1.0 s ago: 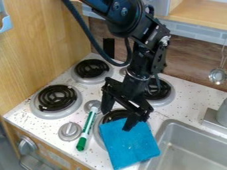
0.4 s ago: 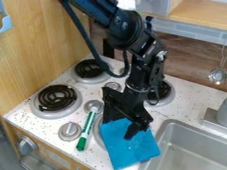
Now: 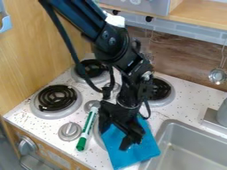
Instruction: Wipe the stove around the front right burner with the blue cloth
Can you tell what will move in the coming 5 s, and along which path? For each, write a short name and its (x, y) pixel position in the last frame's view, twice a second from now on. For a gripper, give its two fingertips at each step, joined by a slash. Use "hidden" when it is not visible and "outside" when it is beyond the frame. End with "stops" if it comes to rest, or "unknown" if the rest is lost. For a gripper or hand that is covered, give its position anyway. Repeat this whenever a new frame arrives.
blue cloth: (129, 141) (129, 141) (130, 141) (133, 141) (137, 141) (140, 135) (144, 129) (148, 124) (140, 135) (130, 147) (132, 150)
black robot gripper: (102, 133)/(122, 150) (112, 137)/(132, 154) (120, 136)/(138, 151) (127, 137)/(139, 147) (134, 137)/(140, 143) (138, 132)/(144, 137) (142, 126)/(147, 132) (145, 121)/(151, 127) (137, 132)/(142, 139) (127, 145)/(133, 151) (130, 149)/(136, 155)

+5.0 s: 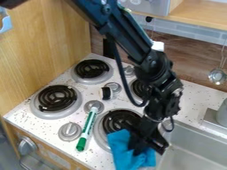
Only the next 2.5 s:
blue cloth: (132, 150) (143, 135) (144, 121) (143, 114) (140, 115) (138, 116)
black robot gripper: (130, 149)/(136, 155) (141, 132)/(148, 136) (142, 118)/(149, 122) (142, 111)/(149, 115) (132, 108)/(147, 115) (123, 105)/(144, 115)

